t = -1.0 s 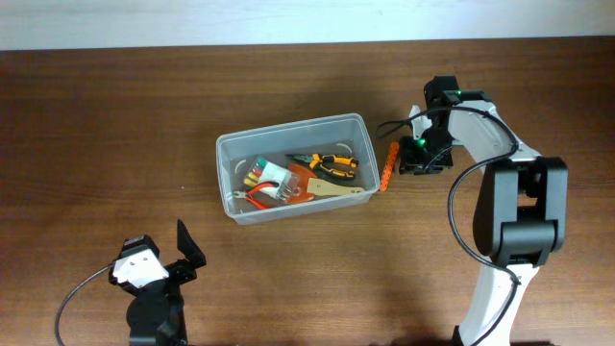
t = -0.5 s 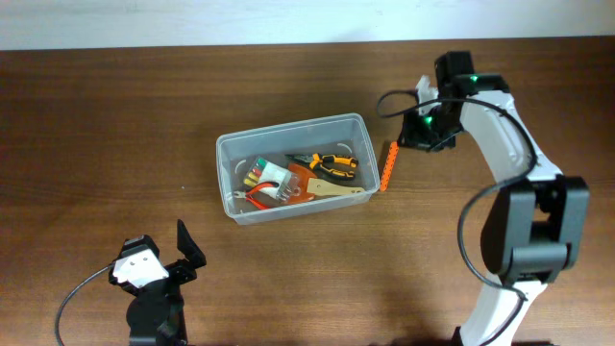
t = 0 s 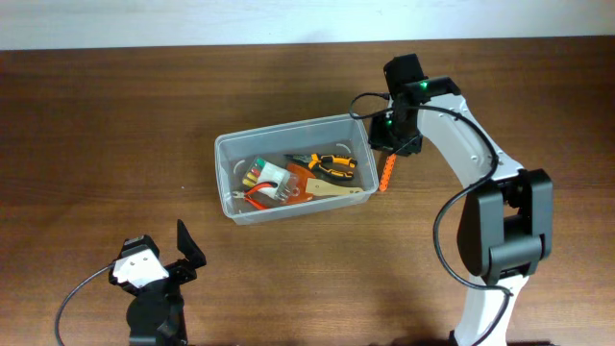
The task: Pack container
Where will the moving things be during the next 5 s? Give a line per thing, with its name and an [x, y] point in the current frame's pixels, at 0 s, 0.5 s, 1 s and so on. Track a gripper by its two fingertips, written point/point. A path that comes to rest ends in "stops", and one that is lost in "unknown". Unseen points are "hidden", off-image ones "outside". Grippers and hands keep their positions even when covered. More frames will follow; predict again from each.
orange socket holder strip: [389, 166] [389, 166] [389, 166] [389, 166] [389, 166] [403, 139] [326, 142] [301, 150] stops
robot's right gripper: [375, 147]/[389, 150] [392, 156]/[405, 161] [391, 159]/[404, 164] [382, 157]/[396, 161] [386, 164]/[397, 168] [396, 148]/[400, 149] [327, 128]/[329, 125] [310, 153]/[310, 149] [307, 134]/[316, 110] [352, 123]/[389, 60] [360, 133]/[397, 72]

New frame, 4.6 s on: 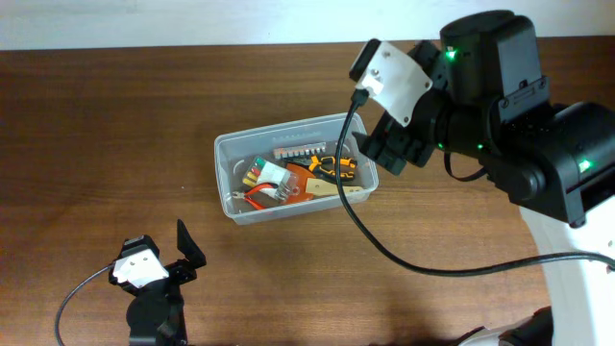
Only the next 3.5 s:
robot's right gripper: [355, 133]/[392, 70] [363, 135]/[399, 74] [412, 156]/[465, 100] [406, 258]/[445, 221] [397, 271]/[433, 236] [389, 280]/[421, 243] stops

